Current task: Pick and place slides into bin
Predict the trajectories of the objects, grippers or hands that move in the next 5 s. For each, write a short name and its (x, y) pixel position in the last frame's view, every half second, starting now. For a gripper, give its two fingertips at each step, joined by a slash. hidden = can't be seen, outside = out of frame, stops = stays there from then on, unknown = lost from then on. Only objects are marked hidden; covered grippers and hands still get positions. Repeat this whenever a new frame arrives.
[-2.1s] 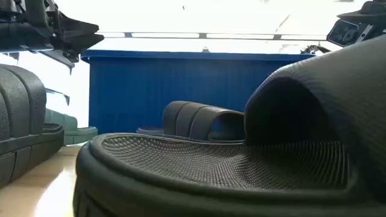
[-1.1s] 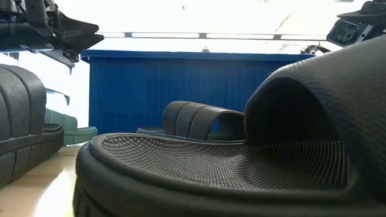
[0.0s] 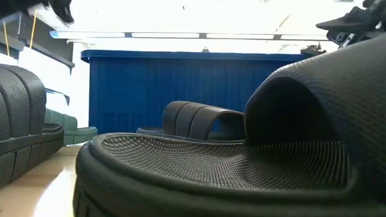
black slide sandal: (202, 131) (202, 131) (202, 131) (202, 131) (202, 131) (202, 131) (202, 131) (202, 131) (202, 131) (202, 131) (191, 132)
right gripper: (315, 25)/(319, 27) (323, 35)/(329, 38) outside outside outside outside (303, 79)/(344, 80) (287, 110)/(329, 110) (277, 122)/(317, 122) (281, 129)/(303, 129) (283, 76)/(295, 75)

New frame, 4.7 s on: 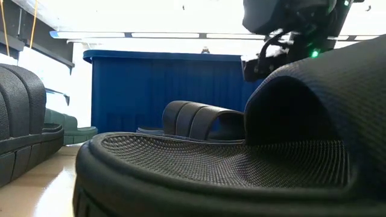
black slide sandal: hidden (279, 55) hidden (197, 1) hidden hidden hidden hidden hidden hidden hidden
black slide sandal: (202, 131) (184, 133) (170, 134) (158, 136) stops
black slide sandal: (22, 127) (22, 127) (16, 127) (12, 127) stops
right gripper: (283, 131)/(296, 131) (283, 39)/(294, 37) outside outside (218, 81)/(224, 81) (205, 102)/(211, 102) (201, 92)/(210, 92) (197, 82)/(209, 82) (221, 54)/(229, 53) (260, 32)/(263, 30) (317, 52)/(328, 46)

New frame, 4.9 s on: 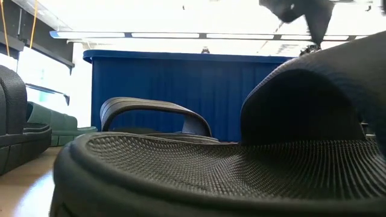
black slide sandal: (265, 152) (265, 152) (250, 151) (277, 149) (328, 93) (326, 8) (285, 5) hidden hidden hidden hidden
right gripper: (318, 48)/(321, 42) (312, 65)/(354, 63) (281, 75)/(336, 95) (274, 84)/(308, 102) (296, 93)/(317, 90) outside outside (251, 46)/(258, 45) (237, 93)/(244, 93) (231, 102)/(241, 102) (230, 101)/(245, 101)

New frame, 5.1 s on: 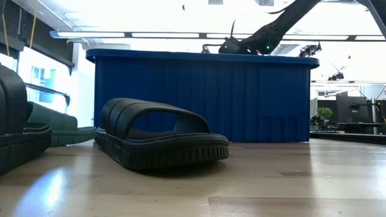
right gripper: (229, 101)/(246, 101) (232, 98)/(249, 98) (226, 37)/(242, 38) outside outside outside outside outside outside outside outside

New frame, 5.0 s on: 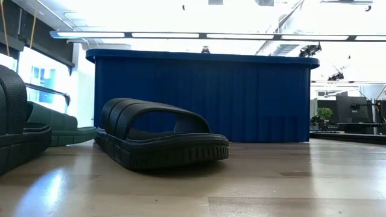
teal slide sandal: hidden (384, 135) hidden (183, 4) hidden hidden hidden hidden hidden hidden hidden
right gripper: outside outside outside outside (184, 78)/(190, 78) (184, 89)/(190, 89) (184, 103)/(190, 103) (178, 105)/(189, 105) (175, 102)/(191, 102) (176, 53)/(185, 53) outside

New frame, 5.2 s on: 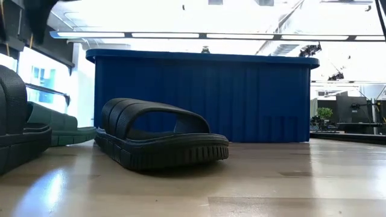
green slide sandal: (51, 127) (51, 127) (49, 112) (35, 53) hidden (145, 12) hidden hidden hidden hidden hidden
left gripper: (2, 41)/(39, 43) (5, 102)/(31, 102) (23, 105)/(33, 102) (23, 33)/(33, 30) outside outside (165, 88)/(171, 88) (161, 93)/(172, 93) (157, 89)/(170, 89) (159, 62)/(168, 62) (165, 34)/(167, 34)
right gripper: outside outside outside outside outside (205, 11)/(209, 11) (206, 31)/(210, 33) (206, 38)/(210, 40) (206, 38)/(210, 40) (204, 25)/(208, 27) (210, 4)/(214, 6)

